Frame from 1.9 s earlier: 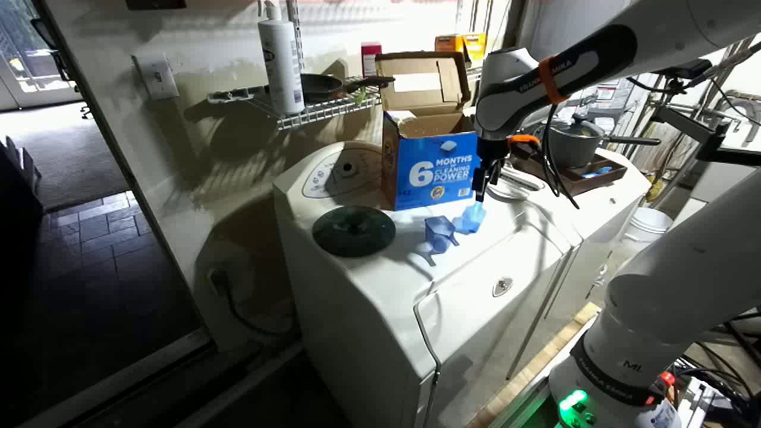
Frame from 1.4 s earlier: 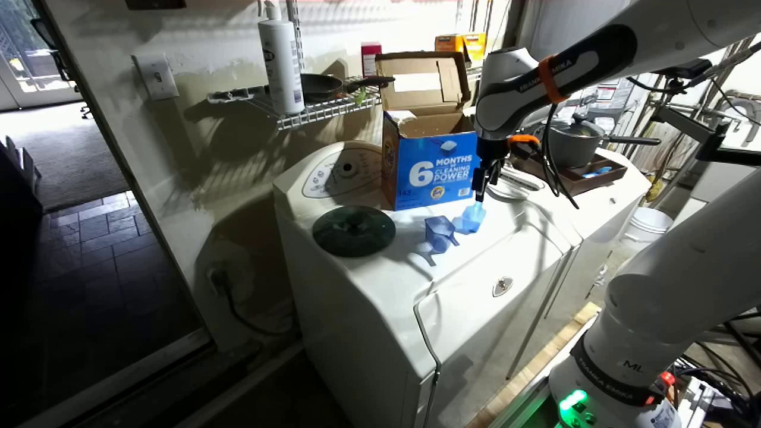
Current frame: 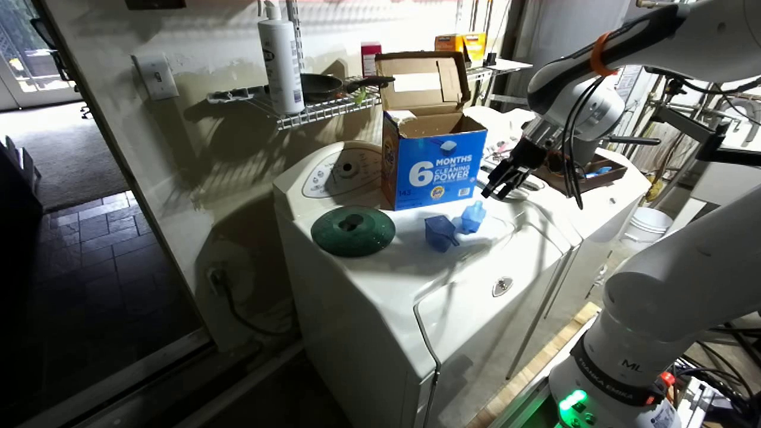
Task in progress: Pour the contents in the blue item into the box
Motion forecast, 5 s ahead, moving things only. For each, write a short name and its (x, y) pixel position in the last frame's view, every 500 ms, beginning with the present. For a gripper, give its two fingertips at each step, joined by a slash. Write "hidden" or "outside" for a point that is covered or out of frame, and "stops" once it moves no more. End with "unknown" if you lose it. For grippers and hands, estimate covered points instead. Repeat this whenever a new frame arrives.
gripper: (500, 199)/(485, 197) (514, 195)/(498, 186) (518, 195)/(503, 183) (511, 197)/(499, 180) (506, 201)/(497, 180) (497, 209)/(488, 189) (489, 211)/(479, 192) (477, 210)/(472, 200) (473, 207)/(472, 206) (472, 206)/(472, 206) (470, 200)/(470, 200)

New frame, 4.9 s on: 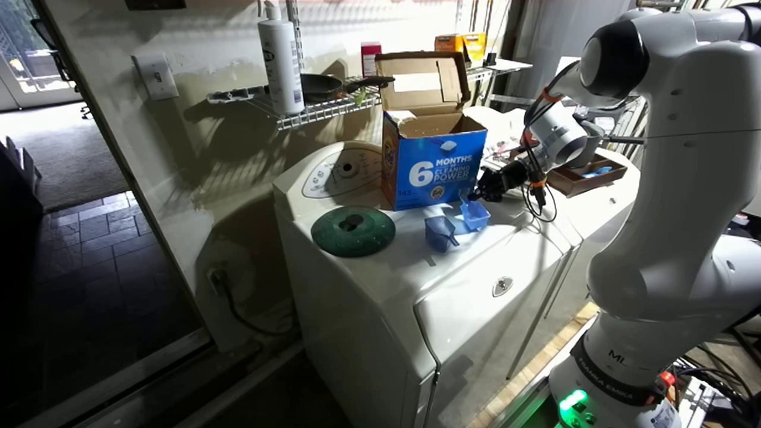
blue plastic scoop: (474, 213) (474, 207) (474, 195) (477, 170) (475, 134) (473, 111) (471, 99) (470, 86) (466, 92) (463, 100) hidden
gripper: (470, 202)/(470, 202) (470, 196)/(470, 196) (470, 184)/(470, 183) (472, 159)/(472, 158) (477, 116)/(477, 116) (476, 90)/(476, 89) (476, 65)/(476, 64) (473, 63)/(473, 63) (462, 73)/(461, 73) (452, 87)/(451, 87) (447, 83)/(446, 84)

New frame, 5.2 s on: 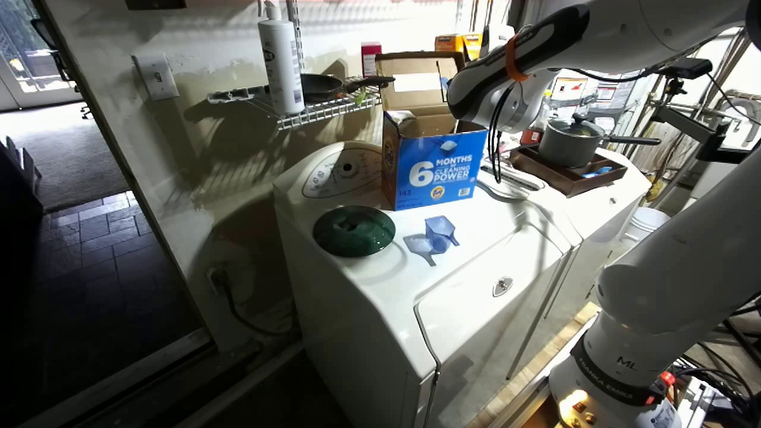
blue plastic scoop: hidden hidden hidden hidden hidden hidden hidden (461, 74) (462, 72) (465, 65) (470, 50)
gripper: (449, 83)/(448, 84) (449, 77)/(449, 77) (452, 67)/(451, 68) (454, 68)/(453, 68) (455, 63)/(455, 64) (455, 58)/(455, 59) (460, 53)/(460, 53) (458, 55)/(457, 56) (465, 48)/(464, 49) (466, 48)/(466, 48) (459, 36)/(459, 36)

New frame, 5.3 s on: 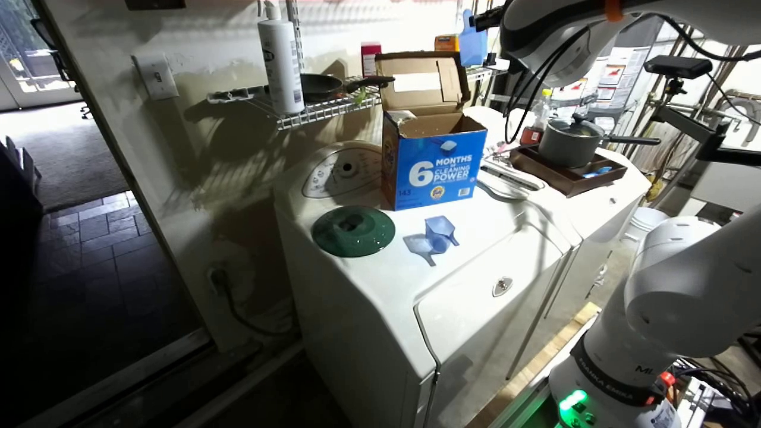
blue plastic scoop: (472, 43) (491, 53) (488, 74) (485, 92) (482, 103) (479, 122) (469, 141) (458, 157) (452, 168) (448, 180) (448, 192)
gripper: (471, 20)/(470, 20) (498, 30)/(497, 30) (501, 52)/(501, 52) (497, 74)/(496, 73) (496, 87)/(495, 86) (493, 108)/(493, 107) (486, 125)/(486, 124) (470, 143)/(470, 143) (466, 158)/(465, 157) (462, 170)/(462, 170) (459, 179)/(459, 179)

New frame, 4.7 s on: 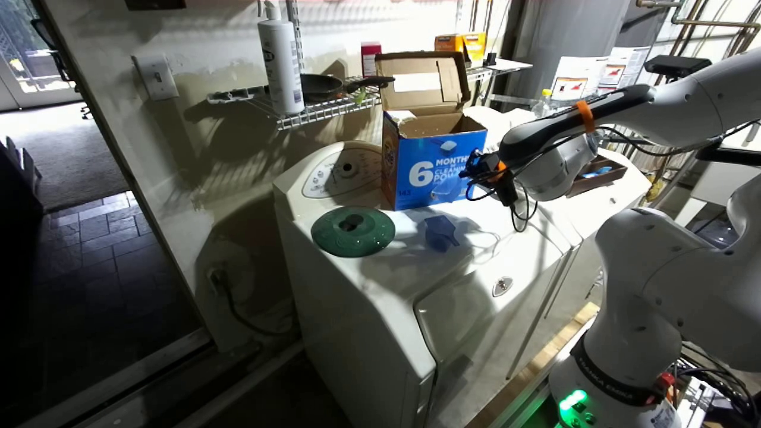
blue plastic scoop: (447, 187) (448, 197) (449, 203) stops
gripper: (460, 175)/(460, 174) (460, 183)/(459, 183) (460, 192)/(459, 191) (462, 199)/(456, 188) (470, 204)/(455, 183) (474, 205)/(456, 185) (482, 201)/(461, 183) (476, 201)/(453, 186) (474, 207)/(450, 193) (481, 211)/(456, 199) (489, 215)/(463, 205)

